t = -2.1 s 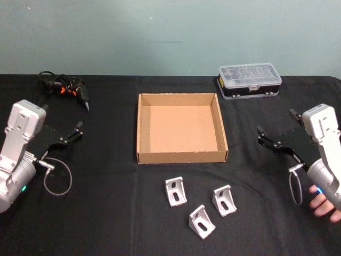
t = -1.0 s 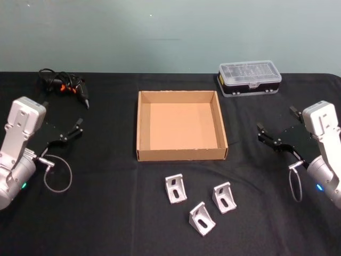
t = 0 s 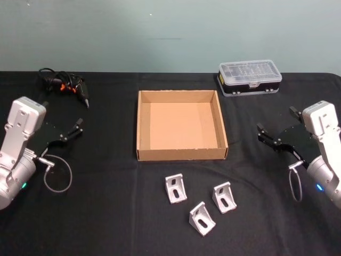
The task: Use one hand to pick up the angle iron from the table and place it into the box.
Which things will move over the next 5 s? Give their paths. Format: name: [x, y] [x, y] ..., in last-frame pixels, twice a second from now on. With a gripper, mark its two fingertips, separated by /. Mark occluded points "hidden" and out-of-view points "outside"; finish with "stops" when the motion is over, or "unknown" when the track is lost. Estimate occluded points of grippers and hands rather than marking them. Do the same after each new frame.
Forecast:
robot's right gripper: [261, 127]/[291, 111] [261, 127]/[291, 111] [262, 127]/[293, 111] [262, 135]/[291, 119] [240, 172]/[263, 156] [227, 192]/[249, 174] [222, 197]/[244, 179] [214, 198]/[236, 179] [211, 201]/[233, 181] [215, 198]/[230, 185] [222, 194]/[226, 189]

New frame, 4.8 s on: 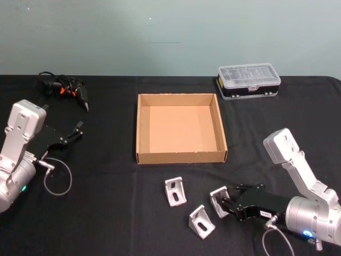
silver angle bracket: [222, 202] [221, 203] [222, 195] [224, 156] [217, 123] [207, 121] [204, 126] [207, 130] stops
robot's right gripper: [219, 196]/[227, 188] [225, 190]/[226, 189] [226, 185]/[227, 184] [230, 148]/[231, 147] [223, 111]/[224, 110] [211, 111]/[212, 110] [208, 117]/[209, 116] [208, 120]/[211, 117] [202, 115]/[216, 105] [200, 116]/[225, 98] [213, 126]/[239, 105]

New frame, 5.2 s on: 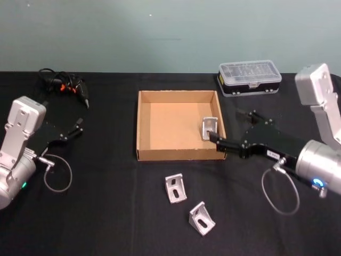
silver angle bracket: [202, 220] [202, 220] [202, 220] [202, 220] [202, 220] [202, 220] [202, 220] [202, 218] [208, 200] [210, 149] [200, 136]
robot's right gripper: [213, 138]/[238, 116] [207, 183]/[229, 159] [197, 216]/[217, 190] [193, 226]/[214, 199] [191, 225]/[211, 198] [186, 223]/[206, 196] [187, 223]/[206, 198] [191, 220]/[201, 207] [196, 203]/[206, 190] [199, 148]/[210, 136] [187, 119]/[199, 109]

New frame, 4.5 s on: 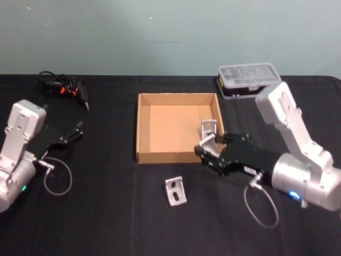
silver angle bracket: [210, 149] [200, 136] [190, 122] [186, 126] [186, 130] [186, 137] stops
robot's right gripper: [199, 148]/[210, 136] [187, 119]/[199, 109] [180, 118]/[190, 109] [176, 126]/[186, 117] [177, 130]/[187, 121] [175, 131]/[191, 118] [178, 126]/[201, 107] [183, 143]/[207, 121] [175, 174]/[200, 151] [170, 191]/[195, 168] [169, 192]/[194, 172]

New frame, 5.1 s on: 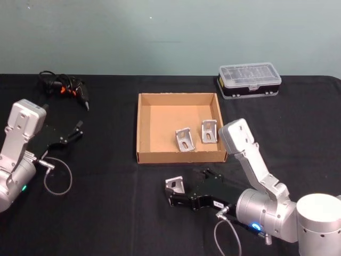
silver angle bracket: [176, 190] [176, 190] [176, 190] [175, 190] [172, 191] [169, 193] [168, 191] [174, 170] [176, 139] [173, 117] [156, 129]
robot's right gripper: [169, 191]/[194, 172] [161, 187]/[187, 168] [159, 186]/[184, 168] [159, 188]/[184, 169] [162, 186]/[180, 173] [168, 182]/[175, 177] [174, 180]/[176, 178] [180, 162]/[181, 160] [196, 115]/[198, 114] [177, 104]/[179, 103] [160, 119]/[161, 117]

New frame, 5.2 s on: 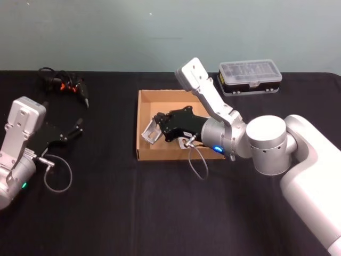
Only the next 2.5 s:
silver angle bracket: [153, 131] [156, 131] [159, 134] stops
robot's right gripper: [157, 120]/[159, 118] [159, 121]/[160, 120] [161, 122]/[164, 119] [155, 122]/[168, 110] [165, 115]/[189, 93] [204, 110]/[233, 88]

